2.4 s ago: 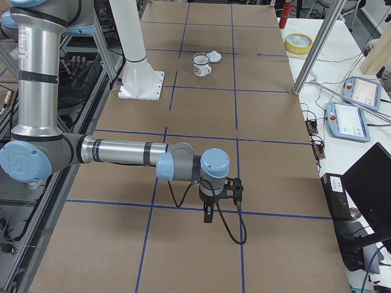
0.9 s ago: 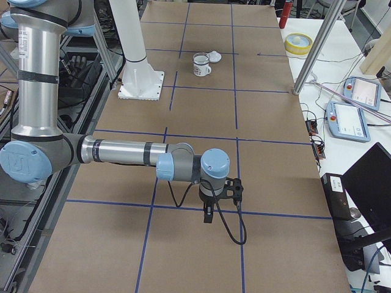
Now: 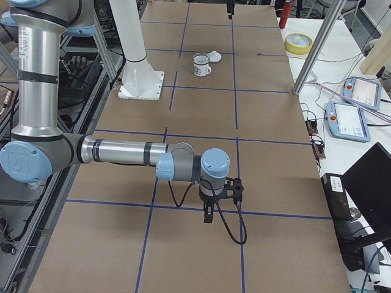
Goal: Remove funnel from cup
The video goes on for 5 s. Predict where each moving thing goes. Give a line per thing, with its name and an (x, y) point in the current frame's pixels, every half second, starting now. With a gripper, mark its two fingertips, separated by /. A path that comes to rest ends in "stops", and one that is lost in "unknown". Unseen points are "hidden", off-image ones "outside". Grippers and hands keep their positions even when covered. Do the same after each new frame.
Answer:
clear glass funnel: (201, 60) (201, 60) (201, 60) (201, 60) (201, 60) (200, 58) (200, 55) (205, 53) (216, 51) (228, 49) (239, 53)
robot's left gripper: (231, 18)/(229, 22) (219, 34)/(219, 40) (208, 50)/(209, 57) (204, 59)/(206, 66) (203, 63)/(204, 69) (203, 65)/(203, 68) (201, 64)/(202, 65) (201, 50)/(201, 51) (212, 36)/(212, 36) (230, 43)/(230, 43) (246, 52)/(247, 51)

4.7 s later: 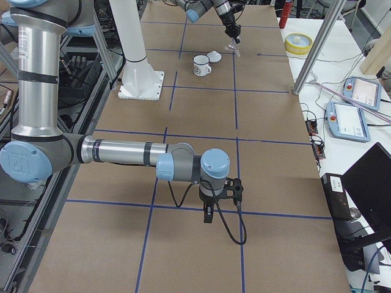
clear glass funnel: (232, 48) (243, 56) (247, 58) stops
robot's left gripper: (238, 46)/(238, 46) (248, 54)/(248, 53) (250, 54)/(251, 54) (251, 55)/(252, 55) (248, 57)/(253, 54) (242, 56)/(250, 54) (228, 51)/(235, 53) (218, 48)/(221, 54) (215, 49)/(216, 55) stops

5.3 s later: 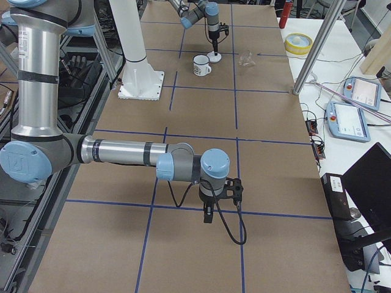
white lid with knob: (214, 57) (214, 57) (213, 56) (214, 51) (213, 46) (208, 50) (202, 54) (200, 56) stops
robot's left gripper: (214, 52)/(215, 58) (214, 53)/(215, 56) (214, 53)/(215, 56) (214, 50)/(214, 53) (215, 38)/(216, 41) (208, 40)/(209, 43) (201, 51)/(202, 54) stops

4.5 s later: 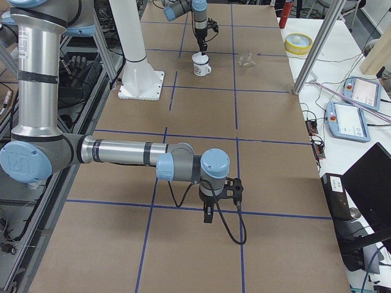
robot's left gripper: (201, 54)/(202, 57) (201, 54)/(202, 57) (201, 54)/(202, 57) (201, 53)/(203, 57) (200, 50)/(204, 57) (200, 51)/(204, 59) (201, 49)/(205, 56) (217, 34)/(221, 40) (237, 16)/(237, 22) (244, 2)/(241, 8) outside

